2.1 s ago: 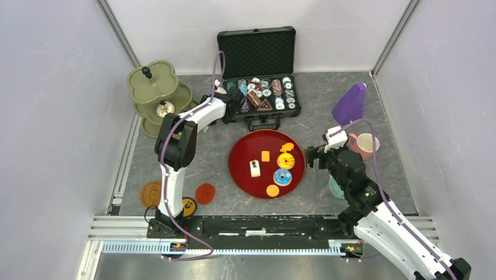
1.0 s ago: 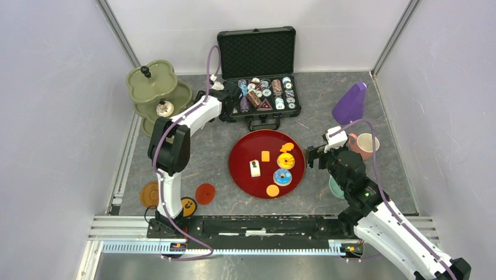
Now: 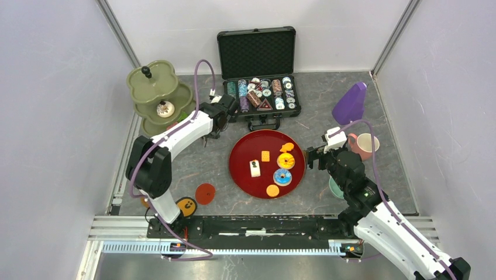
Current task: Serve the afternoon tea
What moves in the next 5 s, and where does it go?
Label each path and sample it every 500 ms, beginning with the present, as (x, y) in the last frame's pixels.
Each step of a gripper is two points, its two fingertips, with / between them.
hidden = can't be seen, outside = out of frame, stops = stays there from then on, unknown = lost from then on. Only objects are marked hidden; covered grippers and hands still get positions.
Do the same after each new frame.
metal tongs: (197, 131) (203, 126) (216, 136) (239, 162) (254, 180) (256, 185) hidden (222, 164) (184, 156) (173, 146) (171, 141)
white cake slice: (255, 168) (255, 168) (255, 168) hidden hidden hidden hidden (214, 142) (170, 138) (156, 125) (152, 119)
white chocolate-drizzled donut: (165, 109) (171, 105) (176, 101) stops
pink cake slice: (173, 127) hidden hidden hidden (187, 121) (187, 121) (187, 121) (187, 121) (187, 121) hidden hidden
robot's left gripper: (199, 134)/(206, 135) (207, 118)/(213, 118) (212, 138)/(221, 138) (235, 179)/(246, 179) (242, 185)/(257, 182) (251, 190)/(262, 188) (253, 185)/(259, 184) (225, 168)/(232, 167) (178, 160)/(185, 157) (168, 151)/(174, 147) (171, 150)/(179, 144)

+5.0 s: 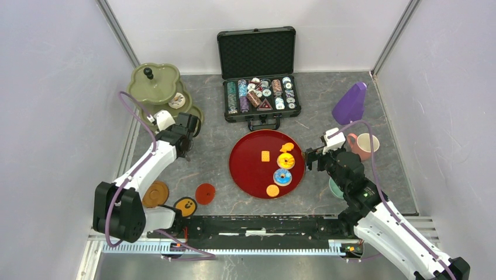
metal tongs: (171, 141) (175, 144) (182, 150) (186, 154) (187, 153) (187, 150) (188, 149) (186, 151) stops
white cake slice: (152, 119) (152, 120) hidden (159, 133) stops
robot's left gripper: (171, 150)/(179, 144) (170, 152)/(186, 139) (173, 149)/(192, 137) (178, 170)/(194, 154) (180, 172)/(192, 156) (181, 161)/(193, 145) (180, 162)/(193, 146) (180, 162)/(189, 150) (175, 157)/(183, 145) (176, 168)/(190, 152) (176, 167)/(189, 153)

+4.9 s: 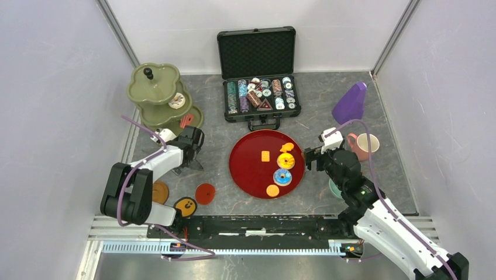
metal tongs: (185, 152) (181, 150) (176, 148) (171, 151) (173, 156) (200, 153) (242, 156) (274, 164) (280, 166) (283, 167) (272, 156)
yellow donut: (286, 161) (286, 161) (286, 161) (286, 161) (286, 161) (286, 161) (286, 161) (286, 161) hidden hidden (257, 130)
robot's left gripper: (177, 167)/(189, 152) (178, 162)/(186, 153) (175, 155)/(182, 145) (169, 158)/(177, 149) (167, 167)/(176, 158) (194, 164)/(204, 160) (236, 164)/(246, 169) (265, 163)/(277, 170) (268, 166)/(281, 175) (269, 170)/(280, 178) (266, 166)/(273, 171)
robot's right gripper: (303, 153)/(325, 145) (303, 153)/(325, 145) (302, 154)/(324, 146) (303, 153)/(325, 145) (302, 153)/(324, 145) (302, 153)/(325, 145) (304, 154)/(326, 146) (319, 147)/(345, 144) stops

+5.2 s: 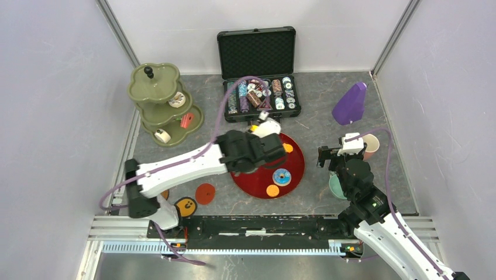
metal tongs: (262, 147) (228, 140) (195, 133) (161, 125) (161, 124) (161, 122) (161, 123) (170, 134) (236, 149) (258, 174) (263, 178)
yellow donut: (257, 130) (221, 122) (185, 115) (149, 107) hidden hidden hidden hidden (146, 102) stops
robot's left gripper: (242, 154)/(249, 159) (172, 152)/(181, 152) (163, 143)/(172, 143) (156, 130)/(164, 128) (156, 125)/(165, 122) (155, 123)/(164, 120) (155, 123)/(168, 119) (160, 139)/(174, 134) (225, 160)/(235, 165) (246, 171)/(254, 182) (251, 176)/(259, 188)

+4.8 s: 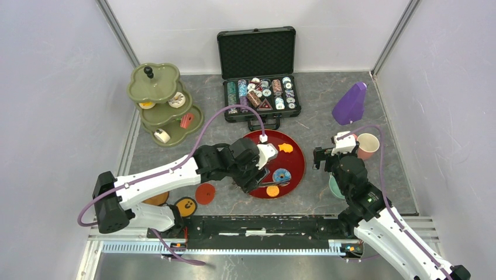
metal tongs: (263, 178) (263, 179) (218, 149) (170, 136) (166, 130) (162, 127) (155, 124) (153, 132) (150, 174) (140, 181) (142, 178)
white cake slice: (162, 136) (162, 136) (162, 136) hidden hidden hidden hidden hidden hidden hidden (149, 131)
blue donut: (282, 177) (281, 176) (230, 113) hidden (156, 108) (151, 108) (142, 107) (141, 108) hidden (143, 110) (143, 110)
white chocolate-drizzled donut: (177, 101) (177, 101) (177, 101) (171, 101) hidden (167, 102) hidden (167, 102) stops
robot's left gripper: (249, 176)/(257, 187) (252, 179)/(258, 188) (215, 143)/(224, 146) (164, 139)/(174, 137) (166, 134)/(176, 132) (160, 131)/(169, 129) (151, 129)/(160, 125) (147, 130)/(163, 123) (150, 136)/(167, 128) (163, 168)/(178, 153) (153, 187)/(159, 167)

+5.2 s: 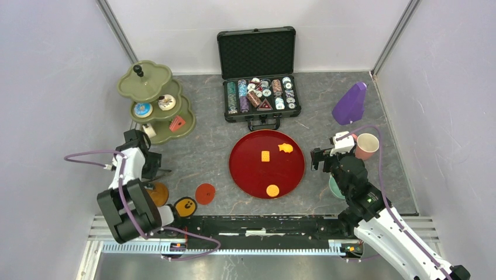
metal tongs: (143, 176) (143, 179) (138, 179) (137, 179) (141, 177) (141, 176) (138, 173) (146, 170) (158, 166) (187, 161) (203, 158)
robot's left gripper: (153, 188)/(158, 168) (157, 187)/(161, 174) (158, 179)/(160, 171) (156, 184)/(159, 164) (151, 186)/(154, 168) (151, 184)/(153, 173) (154, 178)/(155, 169) (154, 173)/(155, 165) (168, 170)/(170, 164) (189, 171)/(193, 165) (210, 166)/(217, 163)

